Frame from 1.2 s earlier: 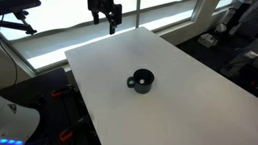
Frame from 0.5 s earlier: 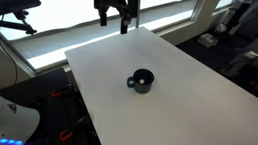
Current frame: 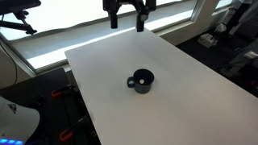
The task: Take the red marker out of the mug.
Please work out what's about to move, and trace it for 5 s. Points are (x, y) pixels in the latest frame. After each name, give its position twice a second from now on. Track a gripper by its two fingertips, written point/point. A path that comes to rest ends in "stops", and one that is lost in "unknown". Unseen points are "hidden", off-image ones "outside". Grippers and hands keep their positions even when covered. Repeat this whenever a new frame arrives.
gripper: (139, 31)/(115, 28) (144, 36)/(120, 33) (174, 52)/(145, 51) (174, 53)/(149, 50) (165, 60)/(146, 55) (161, 66)/(146, 62) (157, 68)/(143, 63) (152, 72)/(140, 67) (149, 76)/(138, 71) (148, 80)/(138, 76) (148, 82)/(138, 77)

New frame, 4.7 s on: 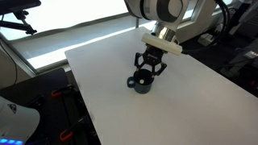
red marker: (142, 82) (142, 82) (142, 82) (141, 82) (138, 74) (143, 39) (156, 35) (159, 41) (160, 45) (158, 54) (158, 63)
gripper: (148, 81)/(138, 77) (148, 82)/(138, 78) (144, 83)/(138, 81) (142, 83)/(139, 82) (138, 74)/(135, 72) (144, 35)/(139, 33) (156, 33)/(153, 32) (159, 40)/(156, 40) (160, 46)/(157, 46) (158, 60)/(156, 59) (158, 61)/(155, 60)

